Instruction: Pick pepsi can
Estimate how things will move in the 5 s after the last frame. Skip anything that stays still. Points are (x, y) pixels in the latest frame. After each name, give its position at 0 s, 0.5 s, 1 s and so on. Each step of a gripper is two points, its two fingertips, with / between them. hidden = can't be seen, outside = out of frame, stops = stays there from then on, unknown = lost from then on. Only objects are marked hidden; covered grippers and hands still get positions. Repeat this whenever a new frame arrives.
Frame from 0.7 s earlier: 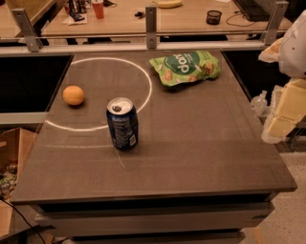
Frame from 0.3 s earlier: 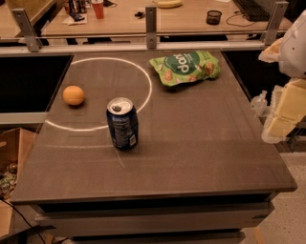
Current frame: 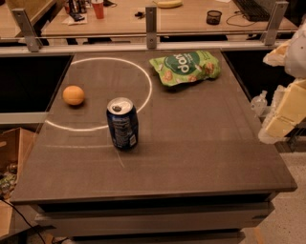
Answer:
robot gripper: (264, 139)/(265, 60) (260, 144)/(283, 86) (253, 144)/(280, 93) (245, 141)/(267, 90) (241, 140)/(262, 89) (232, 155)/(246, 95) (213, 170)/(223, 104) (186, 183)/(197, 113) (158, 184)/(174, 114) (136, 181)/(154, 111) (123, 178)/(139, 108)

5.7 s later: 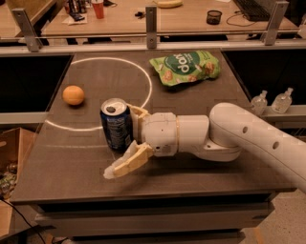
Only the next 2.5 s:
blue Pepsi can: (117, 125) (112, 126) (109, 128) (106, 129) (107, 117) (108, 105)
robot gripper: (107, 174)/(120, 104) (101, 171)/(112, 104) (95, 160)/(105, 108) (90, 146)/(100, 114) (92, 130)/(101, 103) (93, 117)/(102, 91)

